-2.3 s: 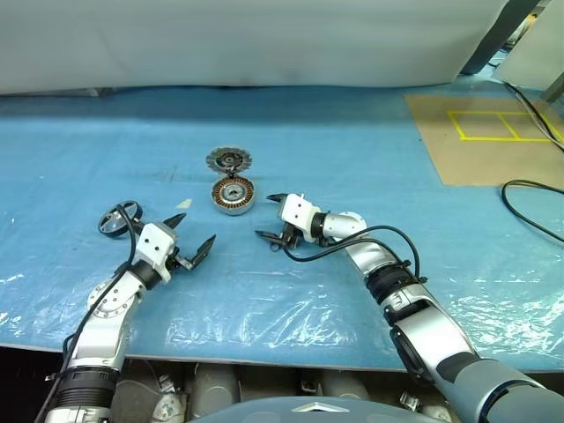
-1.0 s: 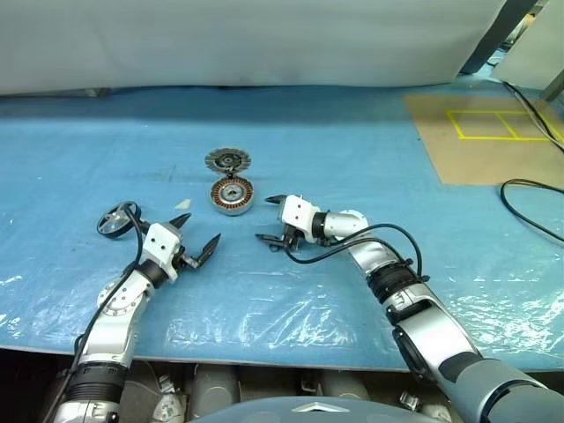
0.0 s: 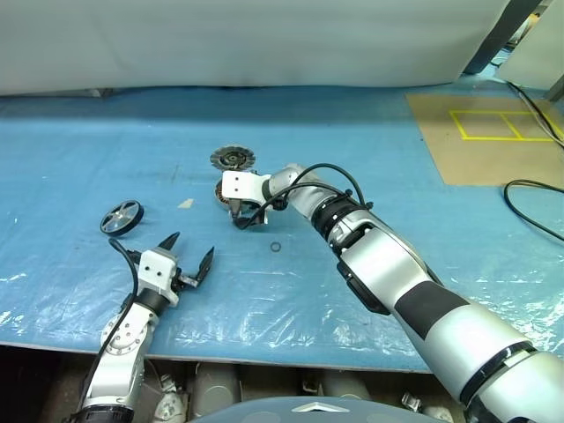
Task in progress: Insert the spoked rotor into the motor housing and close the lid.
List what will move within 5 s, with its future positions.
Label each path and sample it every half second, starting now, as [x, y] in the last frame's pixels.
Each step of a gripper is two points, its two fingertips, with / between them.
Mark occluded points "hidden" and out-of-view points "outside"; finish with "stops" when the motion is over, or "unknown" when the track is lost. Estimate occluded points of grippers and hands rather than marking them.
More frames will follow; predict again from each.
round motor housing with copper coils: [236, 194] [228, 208] [217, 231] [220, 247] [218, 260] [213, 271] [218, 269] stops
round silver motor lid: [233, 159] [221, 174] [208, 198] [210, 213] [204, 228] [191, 243] [194, 241] stops
small metal ring: [276, 247] [272, 249] [267, 253] hidden hidden hidden hidden [271, 260] [271, 259] [271, 259] [255, 258]
spoked rotor with black rim: [122, 219] [119, 224] [114, 232] [118, 236] [117, 238] [111, 241] [113, 235] stops
left gripper: [180, 232]/[214, 247] [172, 239]/[207, 255] [167, 254]/[204, 270] [172, 263]/[210, 281] [173, 266]/[210, 286] [171, 263]/[207, 286] [165, 263]/[202, 285] [164, 272]/[203, 293] [166, 275]/[205, 297] stops
right gripper: [233, 182]/[231, 212] [225, 195]/[226, 226] [217, 217]/[222, 248] [220, 233]/[224, 265] [217, 244]/[219, 288] [210, 251]/[211, 314] [222, 232]/[217, 278] [252, 239]/[246, 279] [269, 244]/[263, 280] [269, 251]/[266, 272] [253, 252]/[251, 264]

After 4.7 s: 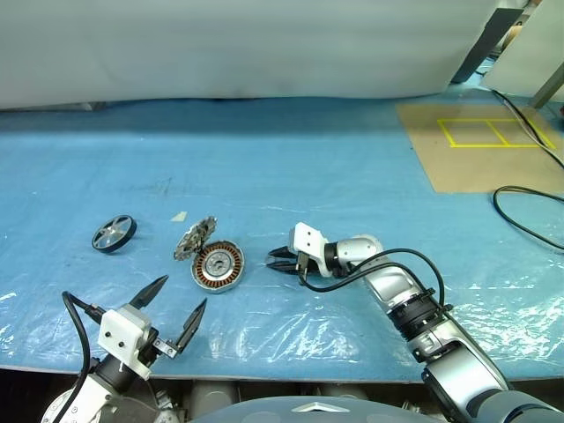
small metal ring: [271, 259] [245, 257] [219, 256] [218, 262] stops
left gripper: [168, 275]/[207, 298] [166, 275]/[205, 297] [164, 274]/[203, 296] [164, 273]/[203, 295] [165, 273]/[204, 295] [164, 276]/[203, 298] [165, 275]/[204, 298] [167, 276]/[205, 299] [154, 261]/[194, 281] [137, 238]/[178, 255] [141, 238]/[179, 258]
right gripper: [268, 254]/[266, 265] [242, 251]/[241, 263] [217, 249]/[216, 261] [217, 255]/[215, 267] [216, 256]/[214, 268] [214, 256]/[212, 269] [208, 257]/[207, 262] [205, 261]/[204, 265] [210, 253]/[209, 257] [214, 243]/[213, 247] [209, 257]/[208, 261]

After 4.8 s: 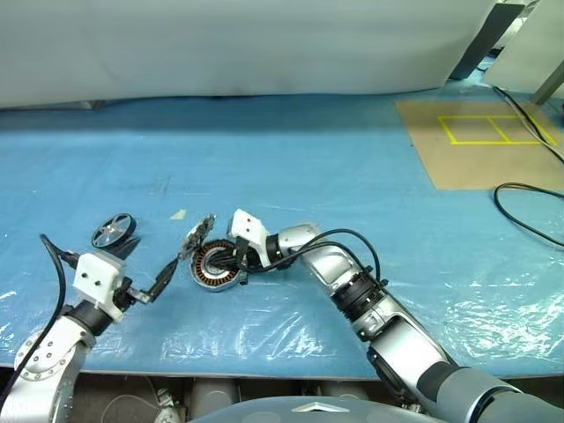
spoked rotor with black rim: [114, 233] [114, 233] [114, 233] [117, 230] [122, 226] [122, 226] [123, 227] [123, 235] [145, 271] [182, 274] [187, 257]
left gripper: [141, 237]/[180, 256] [140, 241]/[179, 260] [139, 244]/[177, 263] [118, 235]/[154, 257] [85, 216]/[115, 246] [94, 203]/[118, 226] [112, 212]/[126, 233] [117, 225]/[126, 241] [138, 263]/[146, 274] [175, 269]/[185, 278] [178, 253]/[190, 262]
right gripper: [209, 258]/[208, 263] [208, 256]/[208, 260] [207, 253]/[207, 257] [222, 256]/[221, 260] [248, 257]/[247, 262] [248, 258]/[247, 262] [249, 256]/[248, 261] [246, 249]/[246, 253] [245, 243]/[245, 246] [251, 243]/[250, 246] [255, 246]/[254, 249]

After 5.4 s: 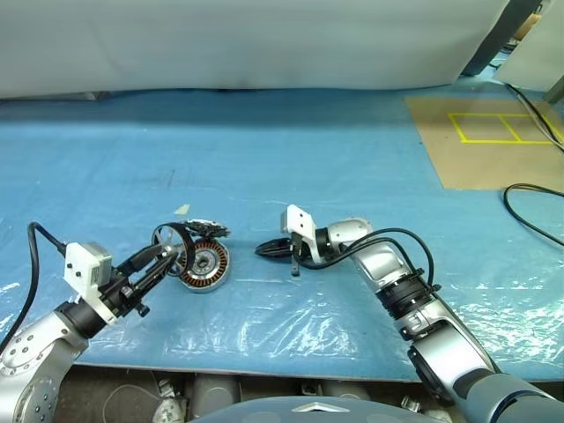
round silver motor lid: [204, 229] [204, 226] [203, 227] [201, 228] [204, 225] [203, 226] [203, 227] [201, 240] [200, 265] stops
spoked rotor with black rim: [174, 249] [173, 260] [188, 259] [195, 262] [204, 262] [204, 262] [204, 262] [202, 263] hidden hidden hidden
left gripper: [165, 247]/[177, 255] [164, 256]/[176, 265] [179, 255]/[191, 265] [180, 257]/[195, 269] [175, 255]/[196, 268] [177, 252]/[191, 261] [179, 249]/[185, 253] [168, 267]/[172, 269] [154, 288]/[158, 290] stops
right gripper: [256, 249]/[255, 253] [257, 253]/[257, 256] [258, 253]/[257, 256] [257, 253]/[257, 256] [256, 251]/[256, 255] [241, 233]/[241, 237] [225, 215]/[225, 219] [206, 221]/[206, 225] [188, 249]/[188, 256] [186, 245]/[184, 271] [184, 246]/[181, 285]

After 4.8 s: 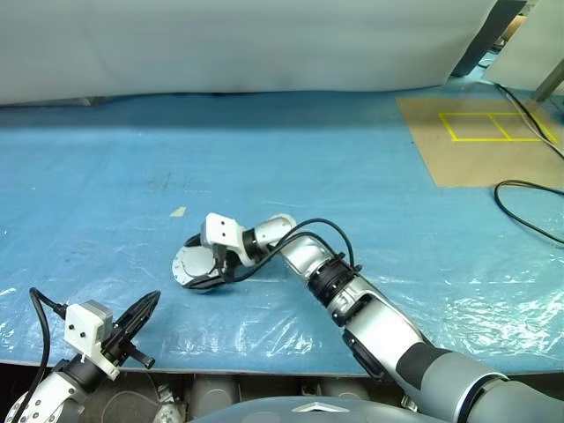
left gripper: [158, 291]/[160, 293] [160, 284]/[163, 286] [162, 283]/[165, 285] [165, 284]/[168, 286] [169, 284]/[172, 286] [172, 284]/[175, 286] [177, 250]/[181, 253] [197, 244]/[201, 248] [204, 248]/[206, 251] stops
right gripper: [184, 245]/[182, 286] [183, 248]/[181, 282] [183, 244]/[181, 278] [184, 242]/[180, 276] [185, 240]/[179, 273] [185, 240]/[179, 272] [183, 242]/[180, 276] [187, 241]/[182, 280] [191, 234]/[187, 278] [219, 218]/[213, 255] [226, 236]/[209, 253]

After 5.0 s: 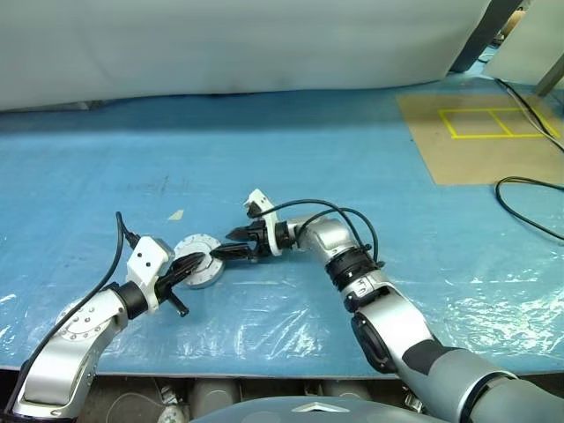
round motor housing with copper coils: [199, 263] [199, 263] [202, 262] [202, 263] [202, 264] [198, 269] [192, 274] [198, 246] [206, 211] [204, 199] [200, 197]
round silver motor lid: [198, 259] [198, 260] [201, 258] [201, 260] [201, 261] [197, 266] [190, 271] [197, 242] [205, 206] [203, 195] [199, 193]
left gripper: [203, 252]/[205, 255] [202, 254]/[204, 256] [199, 256]/[202, 259] [198, 256]/[201, 258] [200, 254]/[202, 257] [198, 253]/[201, 255] [196, 249]/[199, 252] [184, 239]/[191, 240] [169, 226]/[182, 224] [169, 214]/[185, 208] [182, 204]/[191, 196]
right gripper: [226, 236]/[209, 253] [209, 272]/[203, 276] [223, 240]/[217, 238] [219, 239]/[216, 235] [208, 252]/[202, 248] [208, 265]/[202, 262] [212, 274]/[206, 271] [219, 248]/[214, 243] [227, 215]/[224, 207] [223, 210]/[221, 201] [215, 216]/[212, 206]

